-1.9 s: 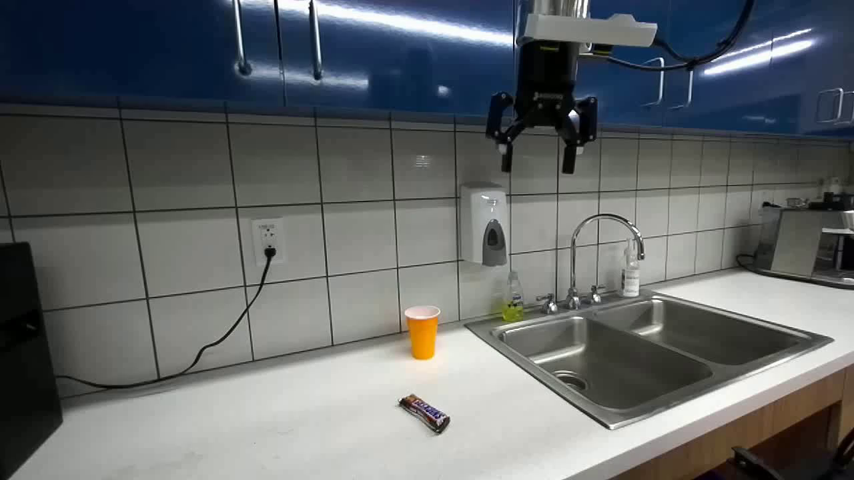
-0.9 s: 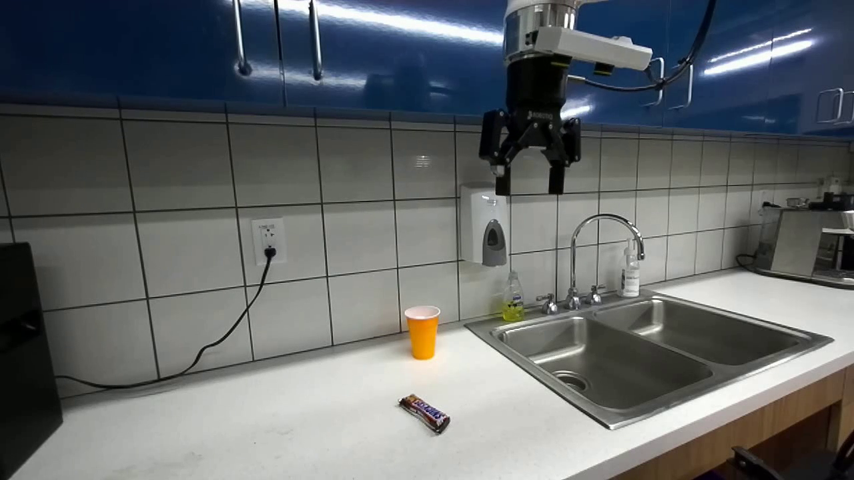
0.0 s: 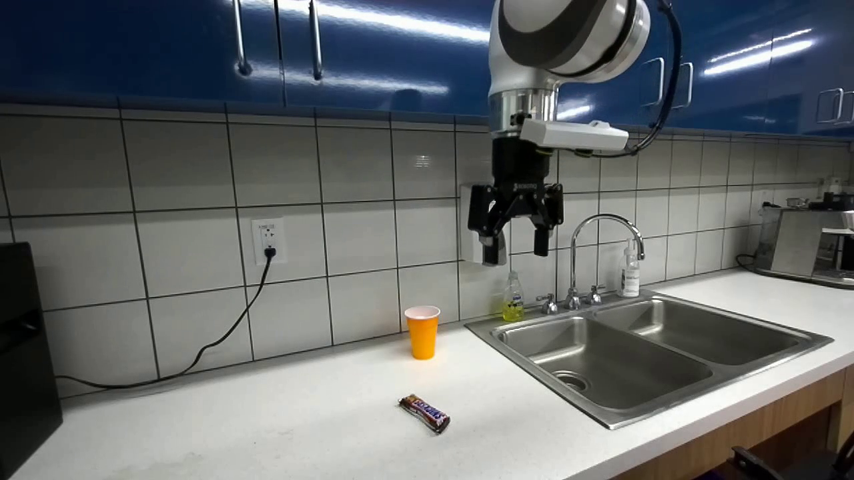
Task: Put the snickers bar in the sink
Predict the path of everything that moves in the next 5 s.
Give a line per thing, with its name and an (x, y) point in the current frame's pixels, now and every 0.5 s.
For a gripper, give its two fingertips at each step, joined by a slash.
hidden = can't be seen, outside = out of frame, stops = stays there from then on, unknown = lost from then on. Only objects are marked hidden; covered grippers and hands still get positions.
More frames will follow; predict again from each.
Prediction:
gripper: (537, 254)/(494, 263) (524, 294)/(484, 307) (509, 324)/(470, 341) (493, 343)/(455, 362) (475, 356)/(438, 377) (460, 365)/(425, 386) (451, 377)/(416, 399) (449, 388)/(414, 410) stops

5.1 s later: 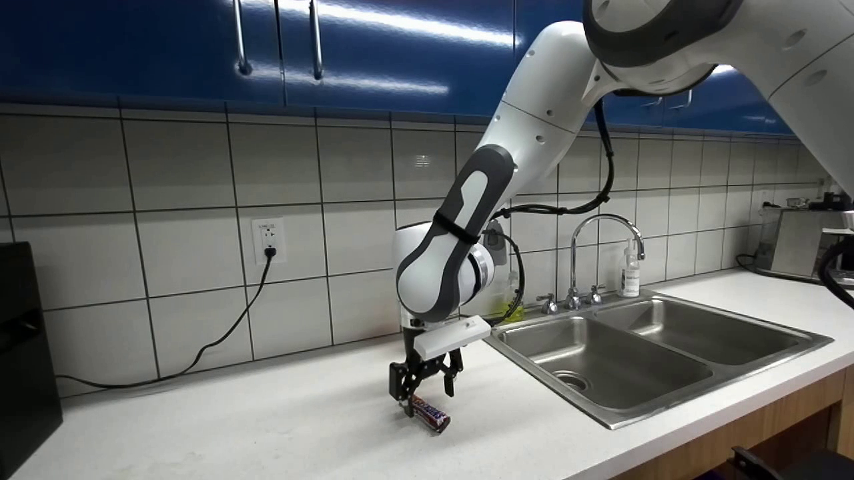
snickers bar: (424, 413) (424, 413) (425, 413) (434, 407) (436, 395) (431, 372) (449, 357) (482, 335) (524, 323) (564, 312) (590, 306)
gripper: (447, 394)/(412, 413) (449, 399)/(414, 419) (444, 405)/(420, 419) (438, 405)/(430, 410) (439, 394)/(431, 398) (435, 371)/(427, 375) (452, 357)/(443, 359) (484, 336)/(476, 337) (527, 324)/(518, 325) (573, 316)/(565, 316) (598, 312)/(589, 312)

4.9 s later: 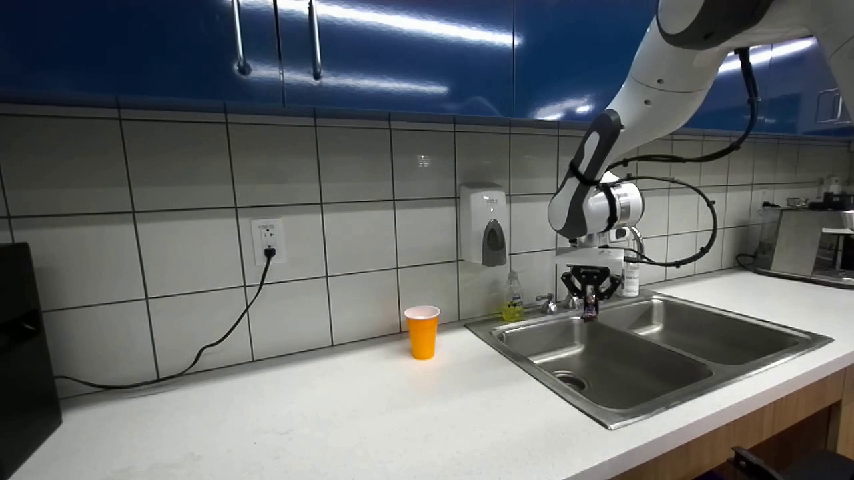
snickers bar: (590, 305) (591, 307) (591, 307) (599, 342) (608, 370) (612, 382) (613, 387) (615, 392) stops
gripper: (596, 312)/(587, 311) (597, 314)/(588, 314) (598, 314)/(588, 314) (605, 345)/(596, 345) (618, 377)/(609, 376) (621, 389)/(612, 388) (623, 396)/(614, 395) (628, 398)/(609, 396) (633, 390)/(597, 387) (626, 373)/(591, 374) (625, 362)/(592, 367)

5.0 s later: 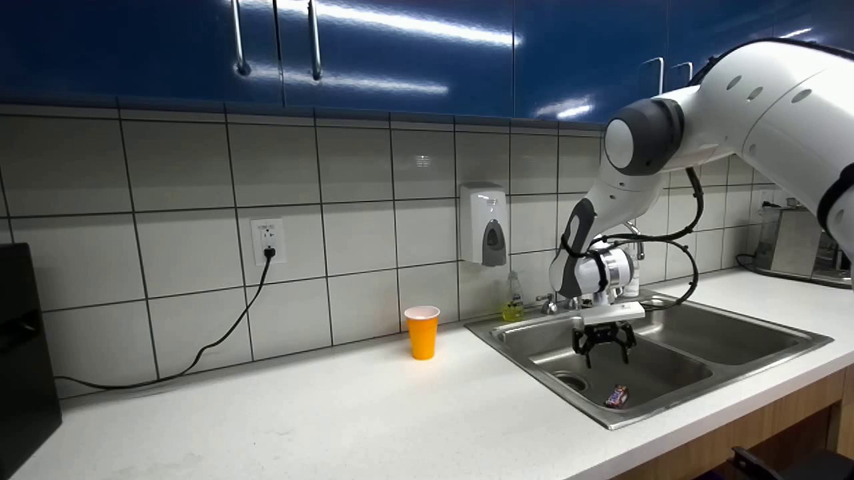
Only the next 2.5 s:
gripper: (625, 362)/(592, 367) (618, 355)/(586, 360) (625, 356)/(592, 362) (635, 355)/(602, 364) (640, 352)/(609, 364) (648, 347)/(617, 360)

